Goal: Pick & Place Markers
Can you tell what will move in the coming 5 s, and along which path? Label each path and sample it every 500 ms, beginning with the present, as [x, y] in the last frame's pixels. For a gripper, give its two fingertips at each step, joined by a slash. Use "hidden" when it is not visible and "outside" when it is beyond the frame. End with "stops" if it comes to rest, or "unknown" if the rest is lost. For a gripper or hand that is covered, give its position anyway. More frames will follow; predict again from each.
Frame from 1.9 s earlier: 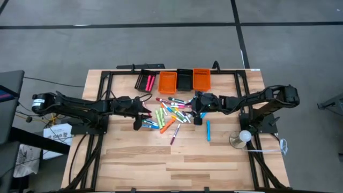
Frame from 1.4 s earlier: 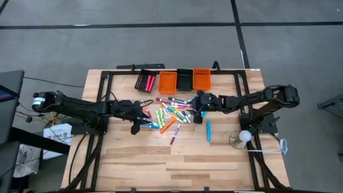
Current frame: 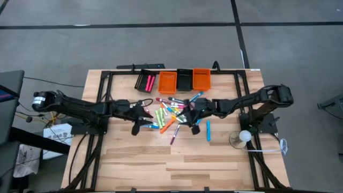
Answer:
orange highlighter: [168, 125] [168, 125] [168, 125] [168, 126] [168, 127] [168, 128] [164, 127] [156, 126] [155, 123] [156, 118] [156, 116]
robot's left gripper: [153, 118]/[153, 122] [153, 126]/[153, 130] [154, 126]/[154, 130] [155, 126]/[154, 130] [155, 126]/[154, 130] [155, 126]/[154, 130] [155, 123]/[155, 128] [158, 118]/[158, 124] [158, 116]/[158, 122] [158, 116]/[157, 123] [158, 115]/[158, 118]
robot's right gripper: [177, 124]/[175, 118] [170, 131]/[168, 126] [169, 125]/[167, 121] [170, 127]/[169, 123] [170, 127]/[169, 124] [170, 128]/[169, 126] [166, 128]/[165, 125] [159, 126]/[158, 124] [158, 123]/[157, 120] [158, 118]/[157, 116] [158, 119]/[157, 117]

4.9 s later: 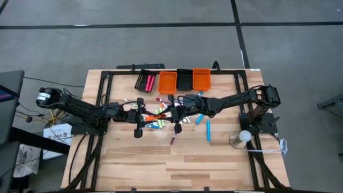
orange highlighter: [156, 117] [155, 112] [140, 78] [140, 69] [141, 73] [141, 75] [143, 78] [145, 80] stops
robot's left gripper: [158, 115]/[158, 120] [158, 110]/[158, 112] [144, 73]/[145, 75] [142, 67]/[143, 68] [143, 73]/[145, 75] [142, 76]/[144, 77] [141, 76]/[144, 78] [137, 72]/[141, 74] [148, 82]/[151, 86] [151, 100]/[153, 104] [147, 113]/[149, 117]
robot's right gripper: [158, 119]/[157, 117] [159, 117]/[158, 109] [170, 98]/[170, 88] [173, 91]/[172, 82] [172, 91]/[172, 82] [172, 92]/[172, 83] [172, 92]/[172, 83] [172, 92]/[172, 83] [173, 106]/[170, 98] [173, 116]/[170, 107] [160, 114]/[163, 106]

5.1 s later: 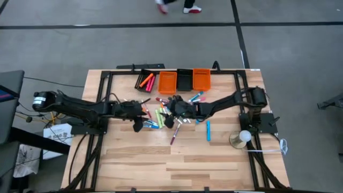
thin orange-capped marker: [163, 109] [163, 109] [160, 108] [157, 107] [150, 102] stops
robot's left gripper: [147, 115]/[148, 119] [148, 116]/[149, 120] [148, 115]/[149, 119] [149, 115]/[150, 119] [149, 115]/[150, 119] [149, 115]/[150, 119] [150, 114]/[150, 119] [149, 112]/[150, 117] [154, 110]/[155, 116] [156, 116]/[156, 121] [157, 116]/[157, 121]
robot's right gripper: [160, 113]/[163, 105] [160, 115]/[163, 110] [161, 116]/[164, 111] [160, 118]/[164, 112] [161, 117]/[164, 112] [163, 116]/[163, 114] [161, 115]/[161, 114] [162, 118]/[163, 116] stops

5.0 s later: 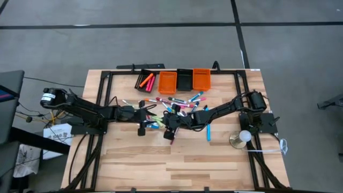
light green highlighter: [160, 120] [159, 119] [158, 120] [158, 119] [158, 117] [159, 113] [151, 92] [141, 72] [140, 68] [144, 72] [144, 75]
robot's left gripper: [157, 116]/[157, 121] [157, 115]/[157, 121] [157, 117]/[157, 120] [157, 117]/[157, 119] [157, 116]/[157, 118] [157, 113]/[157, 116] [149, 93]/[150, 95] [137, 73]/[139, 74] [139, 72]/[141, 72] [143, 75]/[145, 76] [142, 78]/[144, 78]
robot's right gripper: [161, 120]/[161, 118] [160, 121]/[161, 119] [160, 121]/[161, 119] [160, 121]/[161, 117] [161, 122]/[162, 114] [163, 116]/[166, 108] [180, 100]/[184, 92] [183, 92]/[187, 85] [184, 80]/[188, 73] [182, 85]/[187, 78] [181, 90]/[184, 83]

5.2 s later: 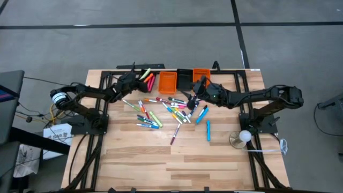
light green highlighter: [144, 76] [147, 81] stops
thin navy marker: [147, 120] [147, 120] [147, 120] [147, 120] [147, 120] [147, 120] [147, 120] [147, 120] [147, 120] [146, 122] [144, 126]
robot's left gripper: [142, 78]/[144, 79] [143, 79]/[146, 81] [144, 80]/[147, 82] [150, 86]/[153, 89] [158, 102]/[159, 105] [154, 114]/[155, 118] [150, 120]/[150, 124] stops
robot's right gripper: [181, 91]/[184, 84] [180, 94]/[183, 87] [180, 95]/[183, 88] [178, 101]/[181, 94] [177, 113]/[178, 105] [167, 125]/[168, 117] [158, 128]/[159, 121] [159, 127]/[161, 119] [160, 124]/[162, 118] [161, 121]/[162, 120] [161, 119]/[162, 117]

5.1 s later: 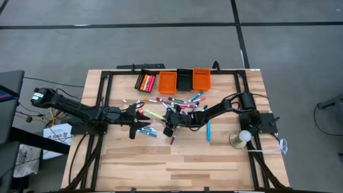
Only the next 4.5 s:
light green highlighter: [155, 115] [157, 111] [158, 99] [156, 82] [156, 78] [157, 78] [157, 78] [158, 79] [157, 80] [156, 81]
robot's left gripper: [151, 119]/[151, 123] [151, 116]/[151, 120] [149, 93]/[151, 97] [145, 80]/[148, 83] [150, 76]/[153, 78] [155, 77]/[157, 79] [155, 77]/[157, 80] [156, 78]/[157, 81] stops
robot's right gripper: [161, 119]/[162, 117] [161, 118]/[162, 115] [162, 103]/[163, 101] [164, 85]/[165, 83] [162, 85]/[163, 83] [162, 86]/[163, 84] [161, 87]/[162, 85] stops

